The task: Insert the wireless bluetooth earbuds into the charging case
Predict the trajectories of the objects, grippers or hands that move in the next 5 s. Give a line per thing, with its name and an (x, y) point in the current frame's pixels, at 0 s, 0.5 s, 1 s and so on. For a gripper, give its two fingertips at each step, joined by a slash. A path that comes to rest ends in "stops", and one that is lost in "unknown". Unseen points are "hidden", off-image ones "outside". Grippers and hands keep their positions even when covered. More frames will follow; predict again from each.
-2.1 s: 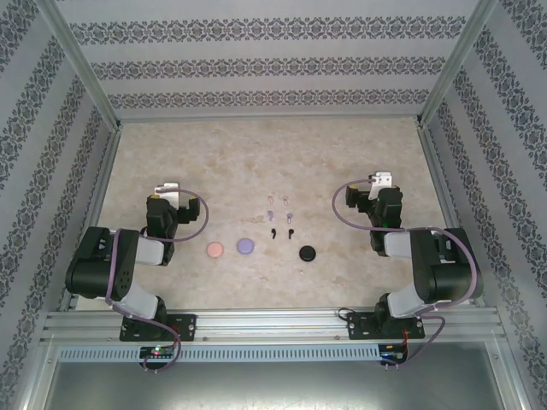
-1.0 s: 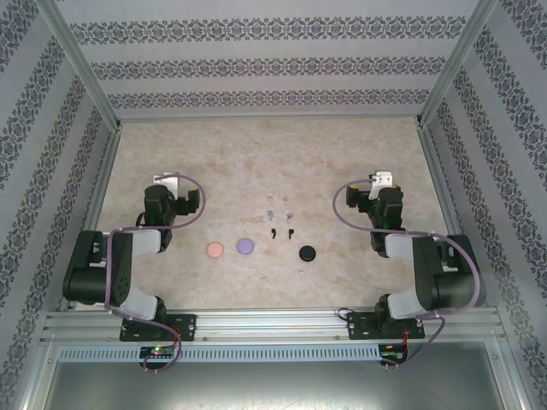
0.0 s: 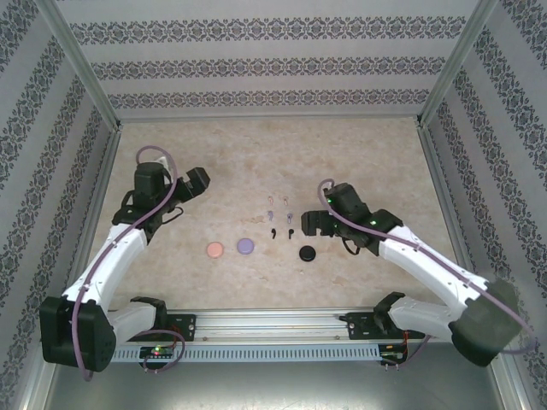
black charging case: (308, 254) (308, 254) (308, 254) (308, 254) (308, 254) (306, 245) (301, 200) (297, 176) (291, 175) (289, 178) (288, 179)
robot's left gripper: (181, 187)/(205, 175) (205, 201)/(230, 192) (200, 204)/(226, 191) (198, 208)/(224, 195) (200, 209)/(226, 196) (201, 205)/(227, 191) (221, 194)/(242, 185) (260, 199)/(277, 196) (274, 184)/(284, 183) (278, 183)/(286, 182) (284, 184)/(287, 184)
robot's right gripper: (309, 221)/(339, 219) (317, 234)/(348, 232) (306, 251)/(332, 245) (296, 255)/(318, 248) (299, 256)/(316, 251) (299, 256)/(313, 252) (296, 194)/(308, 199) (294, 166)/(299, 178) (287, 173)/(292, 185) stops

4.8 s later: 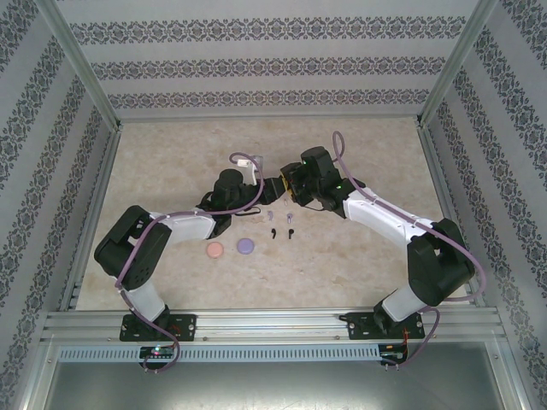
robot's right gripper: (283, 175)/(288, 187) (285, 176)/(289, 188) (309, 153)/(319, 176) (295, 188)/(310, 192) (287, 188)/(300, 189) (299, 194)/(312, 197) (290, 184)/(302, 185) (286, 182)/(297, 183) (296, 190)/(307, 191) (294, 189)/(302, 189) (290, 188)/(297, 188)

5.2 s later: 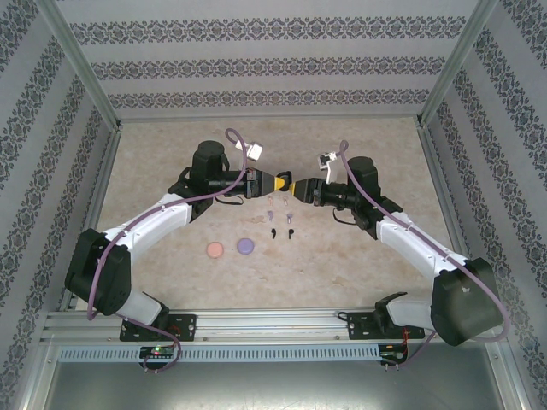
black charging case: (284, 181) (285, 182) (289, 182) (292, 181) (294, 183) (288, 193) (284, 195) (283, 195) (282, 195) (278, 194) (271, 189)
robot's left gripper: (281, 183)/(283, 183) (283, 184)/(284, 184) (283, 183)/(285, 184) (274, 172)/(288, 180) (272, 172)/(283, 183) (274, 190)/(281, 197) (278, 195)/(283, 200) (280, 197)/(283, 201) (280, 198)/(282, 201) (281, 201)/(282, 203) (268, 195)/(270, 197)
robot's right gripper: (290, 187)/(296, 187) (290, 185)/(295, 185) (290, 185)/(290, 185) (299, 183)/(299, 183) (299, 185)/(299, 185) (292, 195)/(292, 195) (287, 195)/(287, 195) (287, 195)/(287, 195) (287, 195)/(288, 195) (290, 195)/(295, 192) (306, 181)/(321, 178)

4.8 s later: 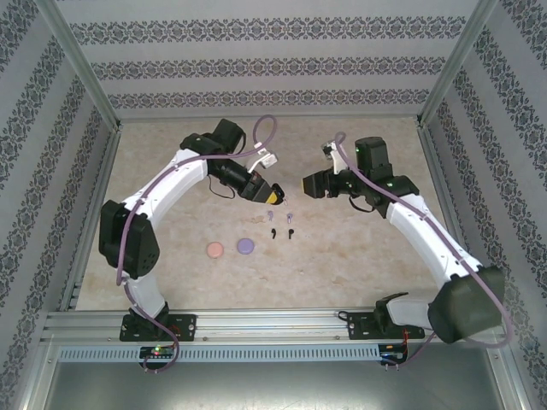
black charging case: (276, 194) (260, 183) (239, 172) (233, 159) (230, 153) (229, 153) (229, 153) (229, 153) (232, 155) (244, 162) (258, 163)
robot's left gripper: (273, 198)/(275, 200) (259, 188)/(262, 191) (240, 176)/(244, 179) (234, 160)/(238, 163) (231, 157)/(235, 160) (230, 156)/(234, 159) (230, 156)/(234, 159) (230, 156)/(234, 159) (231, 158)/(235, 160) (243, 166)/(246, 170) (268, 161)/(271, 166)
robot's right gripper: (301, 183)/(313, 178) (306, 200)/(321, 202) (280, 223)/(296, 224) (270, 226)/(283, 225) (269, 229)/(280, 228) (270, 230)/(279, 229) (271, 231)/(278, 230) (273, 230)/(276, 229) (278, 210)/(281, 210) (301, 170)/(304, 170) (296, 141)/(299, 140)

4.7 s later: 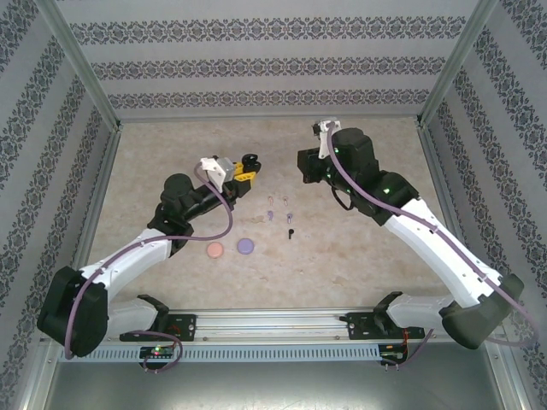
black charging case: (250, 165) (264, 162) (277, 158) (284, 156) stops
robot's left gripper: (251, 168)/(254, 173) (276, 157)/(280, 162) (281, 156)/(285, 161) (285, 157)/(288, 162) (283, 155)/(286, 161) (284, 154)/(287, 160) (284, 155)/(287, 161) (284, 155)/(287, 160) (285, 153)/(288, 159) (285, 153)/(289, 158) (289, 156)/(292, 162)
robot's right gripper: (300, 154)/(303, 154) (294, 138)/(297, 136) (290, 141)/(292, 140) (297, 144)/(299, 142) (297, 144)/(299, 143) (287, 148)/(288, 147) (289, 145)/(290, 144) (291, 144)/(292, 143) (290, 144)/(291, 144) (291, 143)/(292, 142) (298, 139)/(299, 138)

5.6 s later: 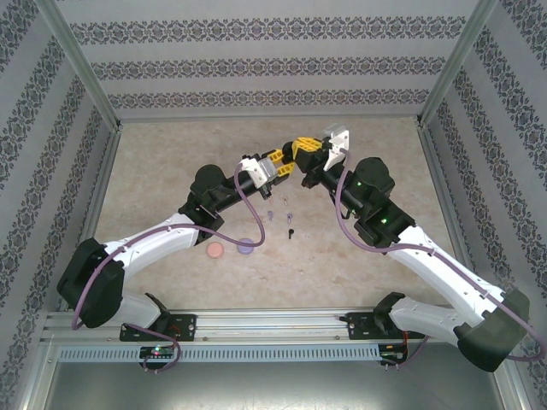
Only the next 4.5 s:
robot's right gripper: (296, 143)/(297, 142) (296, 145)/(297, 145) (296, 145)/(297, 145) (297, 145)/(298, 144) (296, 145)/(297, 145) (296, 147)/(297, 146) (296, 148)/(298, 148) (297, 149)/(298, 149) (292, 154)/(293, 154) (294, 156)/(295, 155)

